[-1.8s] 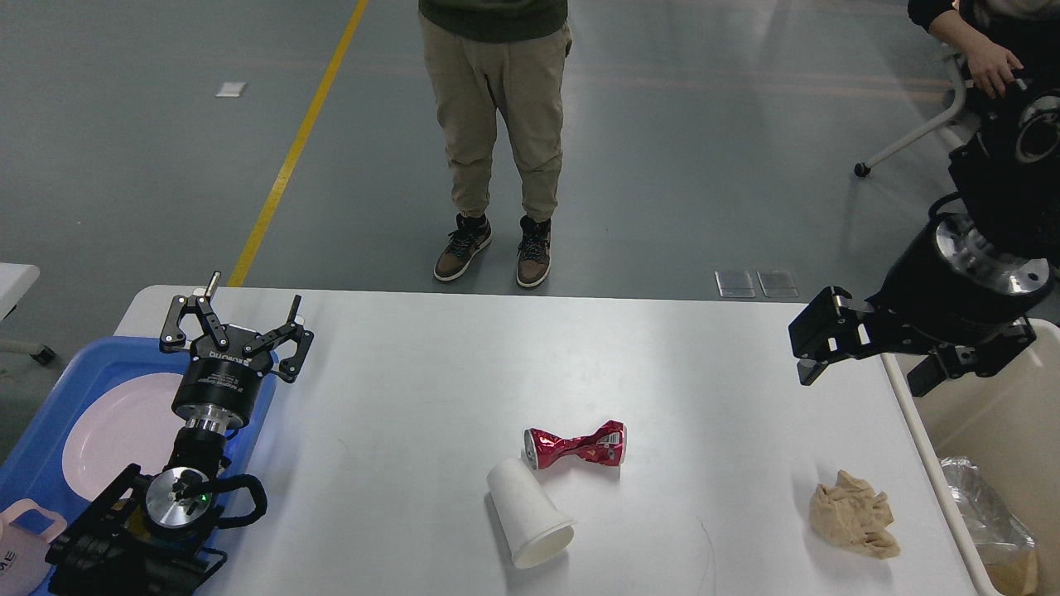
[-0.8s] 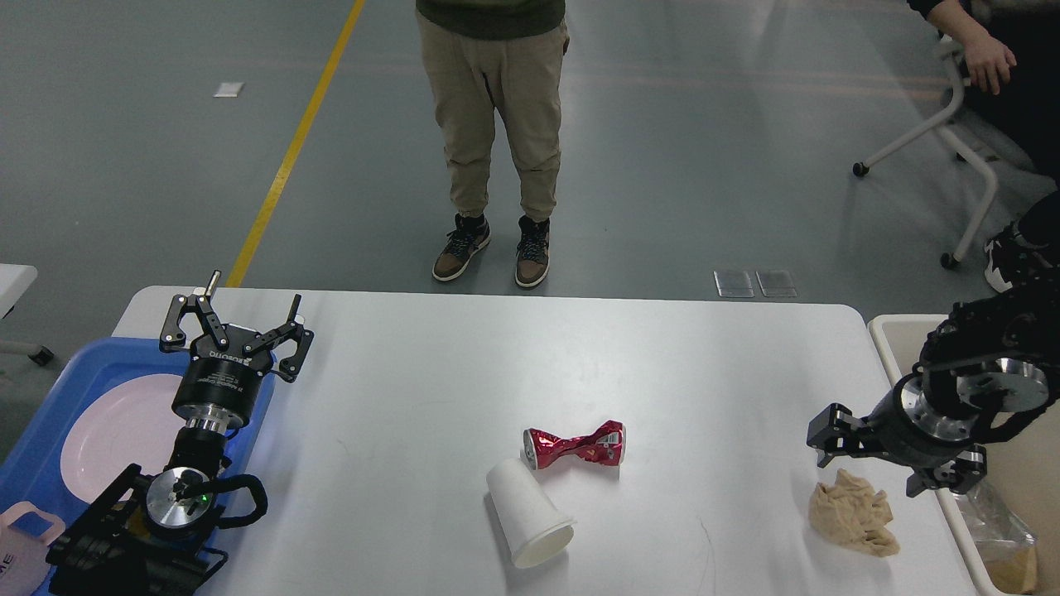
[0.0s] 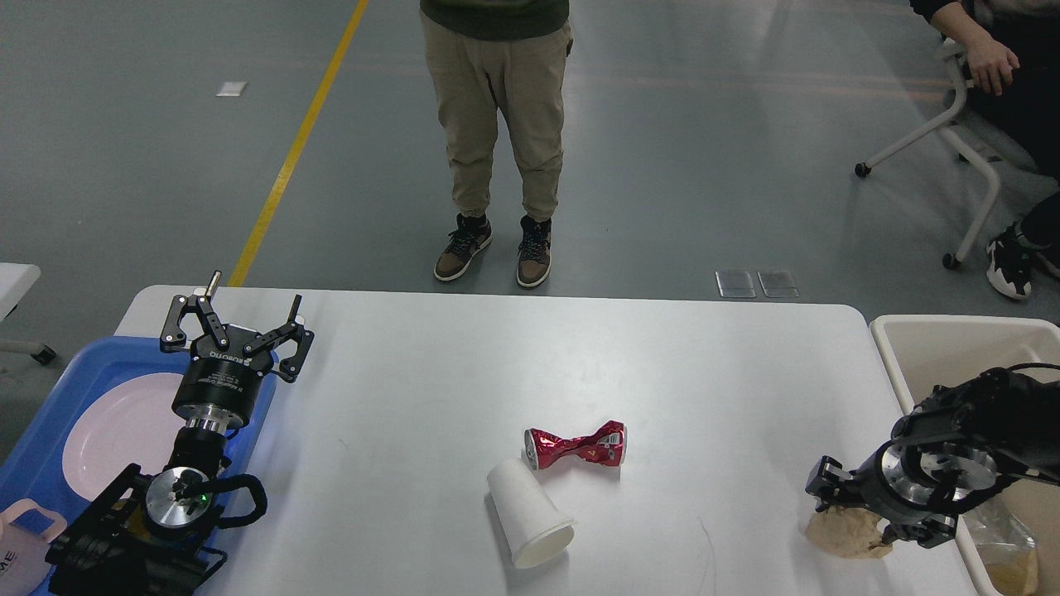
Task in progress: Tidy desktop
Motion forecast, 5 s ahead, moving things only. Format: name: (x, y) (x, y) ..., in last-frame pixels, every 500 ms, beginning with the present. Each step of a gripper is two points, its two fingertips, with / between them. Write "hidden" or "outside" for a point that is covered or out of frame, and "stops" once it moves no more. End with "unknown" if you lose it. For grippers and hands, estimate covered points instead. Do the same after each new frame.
crumpled brown paper: (848, 525) (844, 527) (845, 525) (889, 475) (919, 444) hidden hidden hidden hidden hidden hidden
robot's right gripper: (831, 516)/(867, 533) (844, 527)/(844, 527) (836, 523)/(836, 523) (874, 477)/(874, 477) (917, 429)/(917, 429) (1051, 457)/(1051, 457) (1057, 507)/(1057, 507) (1032, 518)/(1053, 534) (1009, 493)/outside (1008, 484)/outside (940, 407)/(1024, 441)

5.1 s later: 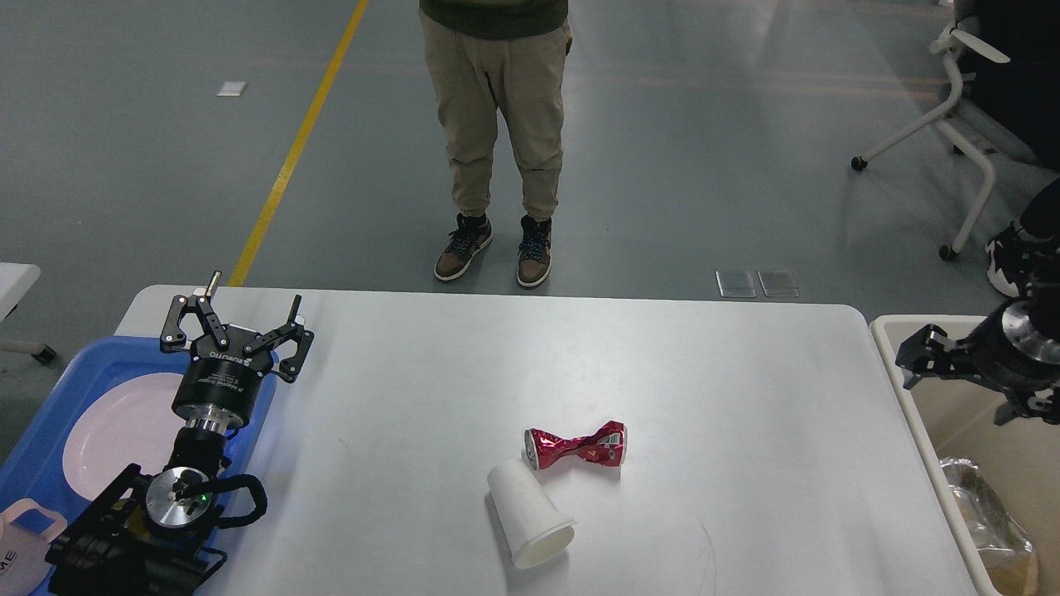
white paper cup: (530, 513) (530, 513) (530, 513) (530, 513) (530, 513) (530, 513) (520, 512) (528, 505) (528, 519) (552, 492) (654, 383)
crushed red can: (575, 445) (575, 445) (575, 445) (575, 445) (575, 445) (575, 445) (575, 445) (580, 444) (616, 437) hidden (621, 437)
robot's right gripper: (904, 382)/(988, 412) (811, 343)/(905, 357) (797, 338)/(899, 354) (662, 351)/(751, 355) (513, 458)/(586, 435) (516, 516)/(583, 502) (502, 525)/(563, 516) (514, 533)/(558, 529) (536, 552)/(536, 552) (548, 525)/(548, 525) (671, 400)/(671, 400)

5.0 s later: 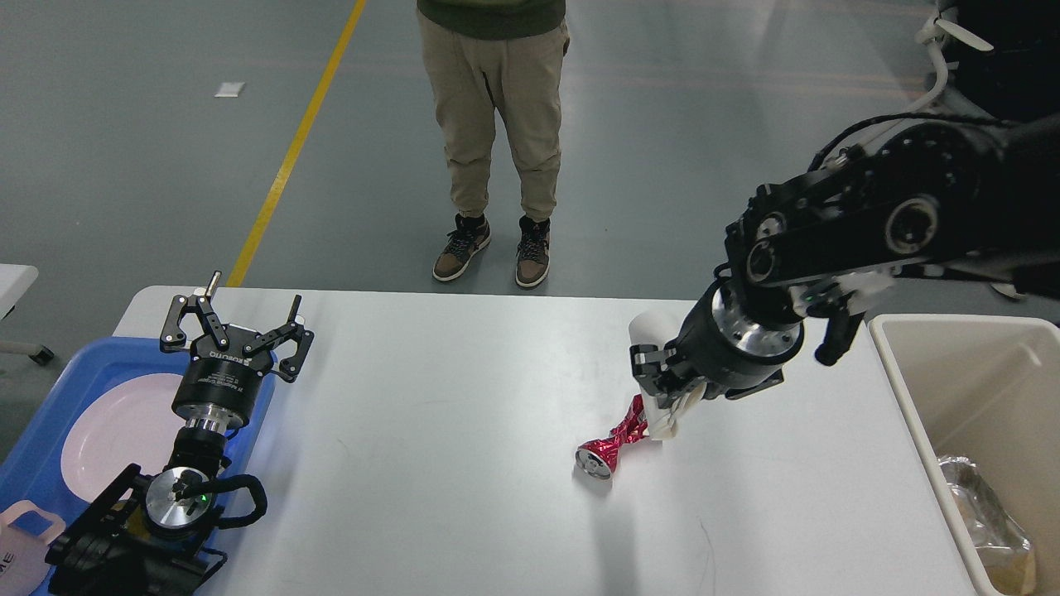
white paper cup: (661, 376) (753, 358) (904, 353) hidden hidden (1046, 517) (1022, 522) (997, 526) (976, 528) stops
robot's right gripper: (678, 395)/(678, 395) (768, 385)/(768, 385) (896, 379)/(896, 379) outside outside (1036, 528)/(1036, 528) (1003, 501)/outside (1003, 500)/outside (986, 476)/outside (917, 358)/(1005, 391) (809, 347)/(916, 356)

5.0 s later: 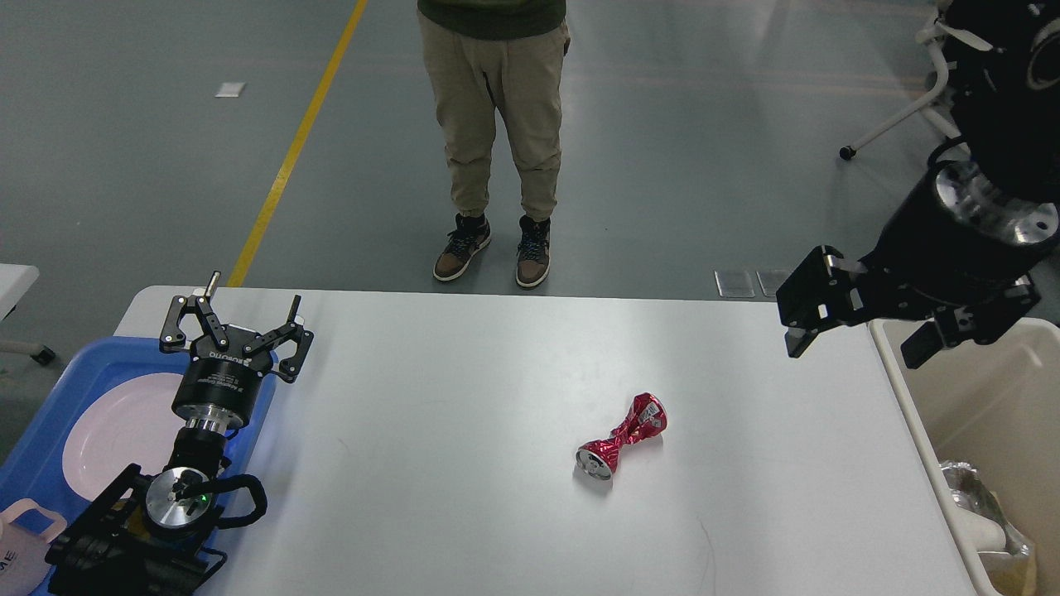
crushed red can: (621, 437) (621, 437) (621, 437) (621, 437) (622, 437) (628, 438) (634, 438) (646, 440) (655, 440) (656, 439) (719, 416)
robot's right gripper: (806, 347)/(913, 356) (755, 339)/(861, 349) (708, 327)/(796, 341) (622, 385)/(684, 411) (592, 411)/(646, 439) (595, 422)/(641, 447) (624, 449)/(624, 449) (643, 460)/(643, 460) (647, 453)/(647, 453) (648, 451)/(648, 451) (694, 441)/(694, 441)

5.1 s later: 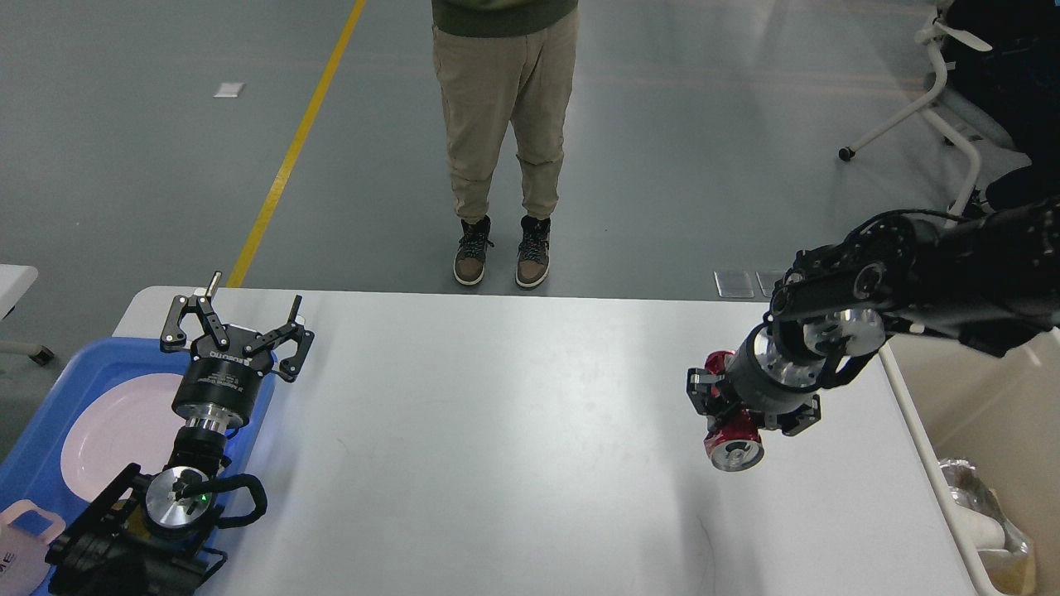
crushed red can: (729, 412) (788, 384) (863, 366) (1035, 421) (1041, 486) (1029, 514) (1009, 526) (992, 515) (974, 492) (974, 492) hidden
robot's right gripper: (718, 432)/(718, 432) (772, 403)/(772, 403) (864, 383)/(864, 383) (1027, 438)/(1027, 438) outside (1042, 514)/(1044, 515) (1004, 488)/outside (998, 426)/(1047, 484) (988, 298)/(935, 349) (894, 269)/(827, 308) unknown

